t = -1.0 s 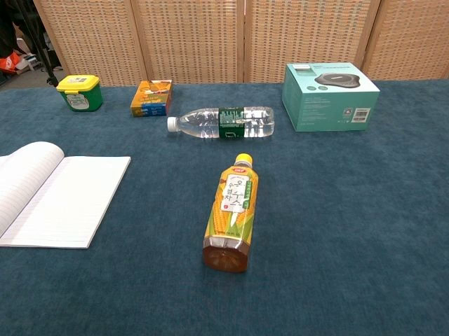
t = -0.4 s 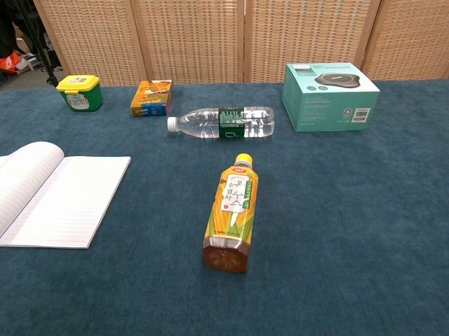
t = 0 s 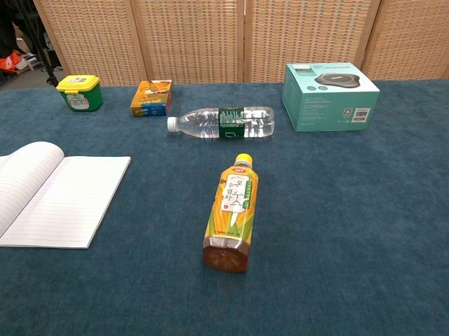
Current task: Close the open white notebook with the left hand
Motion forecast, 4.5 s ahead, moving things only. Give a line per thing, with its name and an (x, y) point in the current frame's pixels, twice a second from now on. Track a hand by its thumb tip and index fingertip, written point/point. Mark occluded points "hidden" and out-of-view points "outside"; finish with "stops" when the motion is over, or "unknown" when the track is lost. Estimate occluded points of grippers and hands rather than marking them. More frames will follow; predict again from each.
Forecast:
white notebook with yellow spine: (51, 196) (51, 196) (51, 196) (51, 196) (49, 195) (49, 190) (51, 176) (65, 172) (86, 188) (86, 189)
left robot hand: outside outside outside outside outside outside (0, 183)/(20, 149) (5, 196)/(54, 164) (25, 186)/(79, 139) (20, 171)/(55, 69)

